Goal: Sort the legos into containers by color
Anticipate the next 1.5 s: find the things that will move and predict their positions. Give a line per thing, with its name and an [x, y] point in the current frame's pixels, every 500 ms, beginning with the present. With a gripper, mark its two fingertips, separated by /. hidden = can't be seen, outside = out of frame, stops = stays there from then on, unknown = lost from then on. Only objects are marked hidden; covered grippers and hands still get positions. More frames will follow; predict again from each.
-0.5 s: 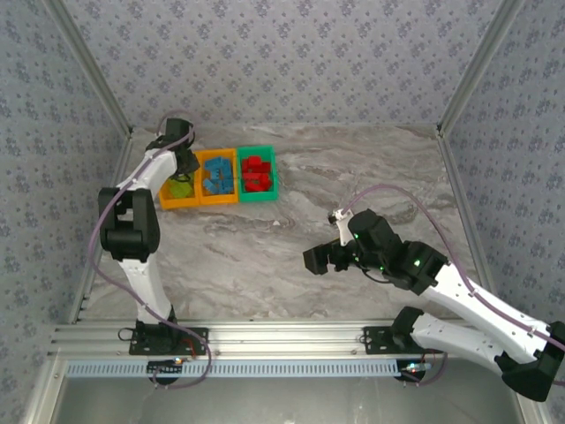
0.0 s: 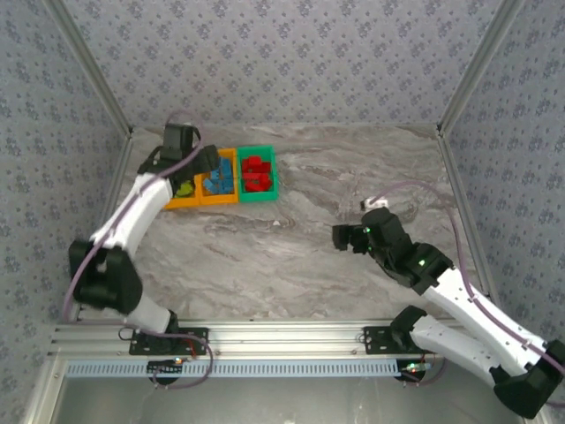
robot's left gripper: [185, 163]/[210, 156] [181, 210]/[214, 213] [157, 213]/[189, 211] [163, 207]/[192, 205]
robot's right gripper: [338, 228]/[372, 226] [399, 216]/[431, 227] [384, 207]/[415, 212] [378, 202]/[409, 205]

